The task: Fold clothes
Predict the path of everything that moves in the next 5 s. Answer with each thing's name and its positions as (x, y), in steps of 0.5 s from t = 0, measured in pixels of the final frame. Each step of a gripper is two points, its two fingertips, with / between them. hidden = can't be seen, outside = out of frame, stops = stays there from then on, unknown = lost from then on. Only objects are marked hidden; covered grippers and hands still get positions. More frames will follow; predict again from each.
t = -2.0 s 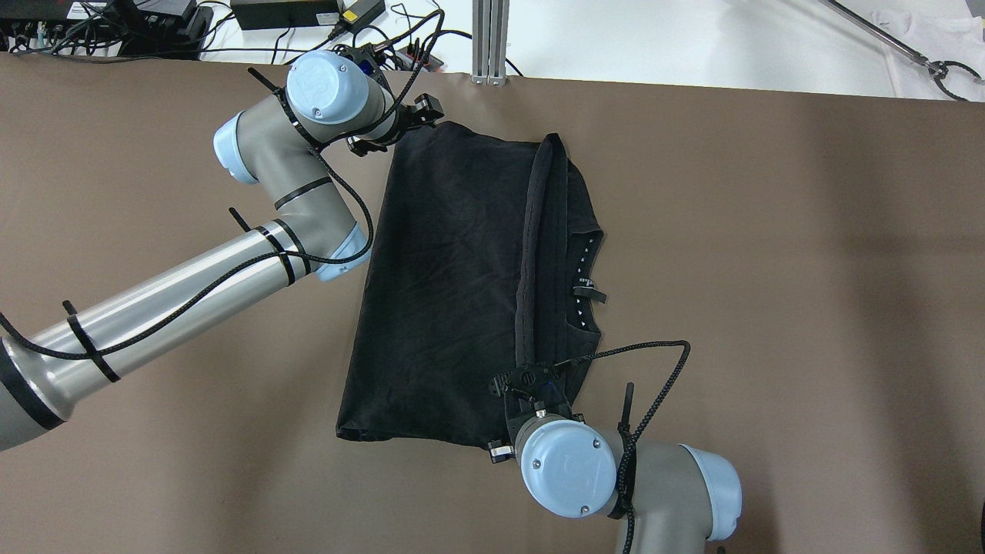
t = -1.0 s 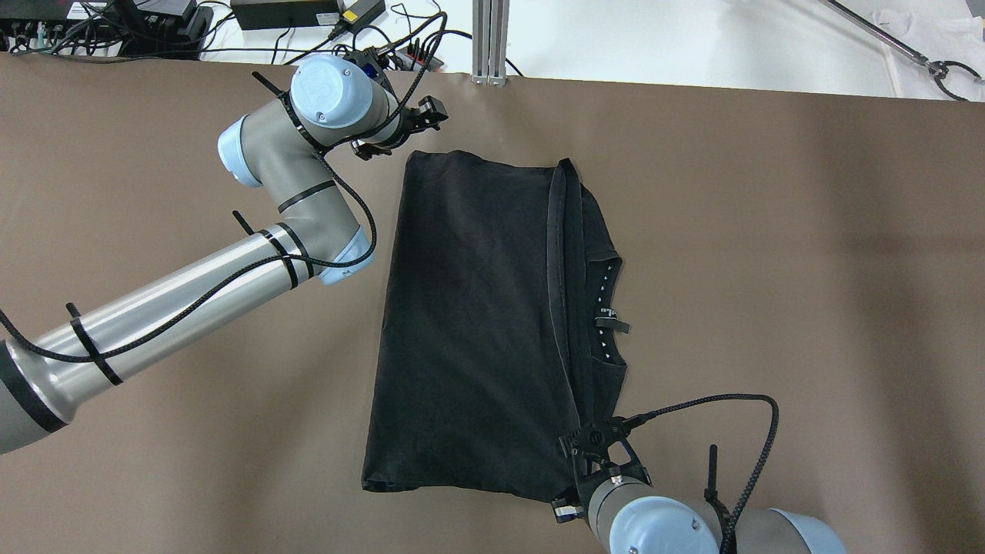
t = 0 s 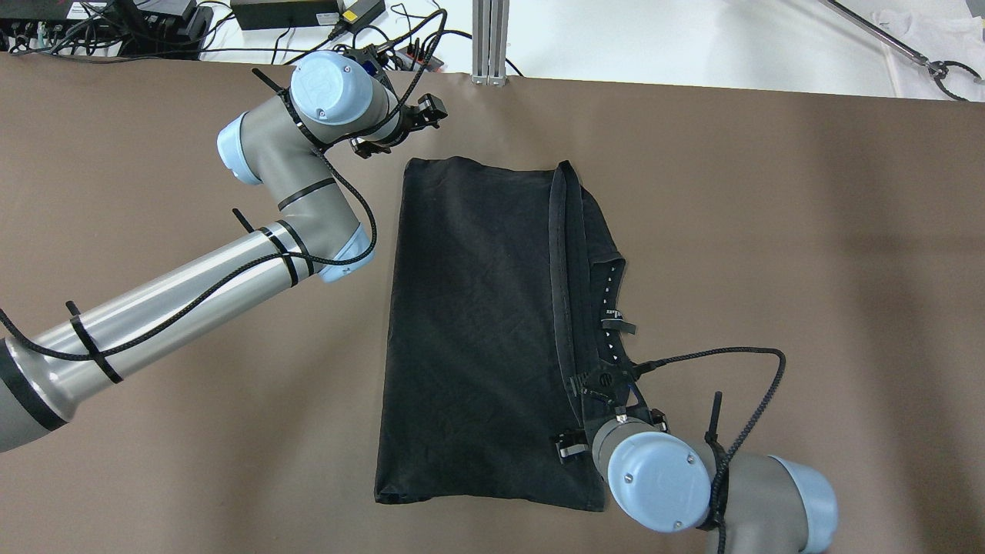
robot's right gripper: (571, 439)/(627, 423) (566, 412)/(619, 396) (579, 391)/(630, 373) (616, 383)/(665, 362) (580, 336)/(631, 317) (541, 306)/(591, 290) (566, 303)/(614, 286) (611, 285)/(657, 266) (588, 280)/(638, 269) (550, 359)/(602, 378) (552, 449)/(596, 480)

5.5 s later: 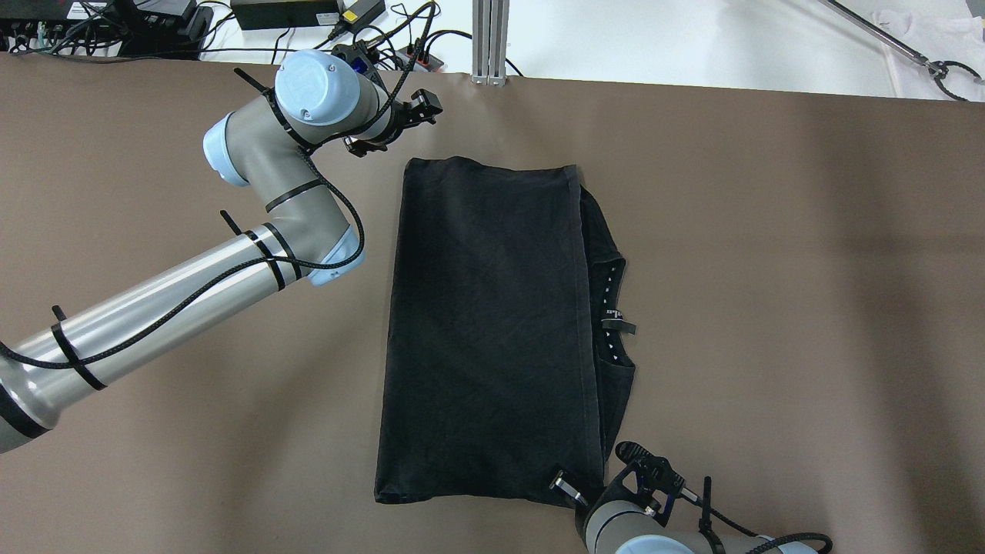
robot's left gripper: (387, 145)/(431, 120) (387, 145)/(431, 120) (386, 145)/(430, 121) (386, 145)/(430, 120) (385, 146)/(430, 120) (368, 179)/(413, 153) (338, 281)/(380, 248) (338, 419)/(378, 387) (345, 491)/(380, 463) (353, 503)/(382, 480) (360, 501)/(380, 485)
robot's right gripper: (565, 481)/(603, 510) (567, 483)/(600, 508) (571, 478)/(598, 499) (582, 476)/(584, 478) (576, 467)/(579, 469) (575, 475)/(577, 477) (571, 497)/(573, 499) stops

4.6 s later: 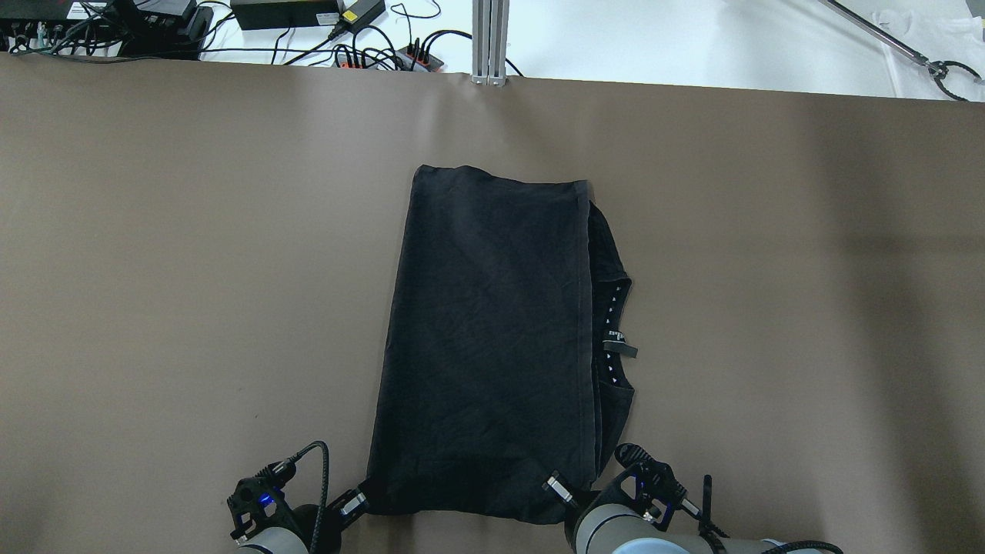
black T-shirt: (494, 348) (495, 345) (496, 341) (498, 332) (506, 287) (505, 276) (504, 266) (503, 257) (502, 248) stops
robot's left gripper: (354, 504)/(382, 481) (364, 499)/(378, 487) (377, 496)/(378, 495) (379, 433)/(380, 431) (391, 290)/(392, 288) (413, 190)/(414, 188) (413, 153)/(415, 151) (390, 154)/(425, 121) (349, 115)/(395, 94) (163, 34)/(221, 50) outside/(18, 57)
robot's right gripper: (570, 500)/(573, 502) (570, 500)/(573, 502) (569, 498)/(572, 500) (579, 452)/(581, 454) (590, 319)/(593, 321) (582, 238)/(584, 240) (577, 191)/(583, 196) (574, 157)/(609, 178) (620, 150)/(667, 162) (756, 146)/(807, 137) (908, 156)/(966, 132)

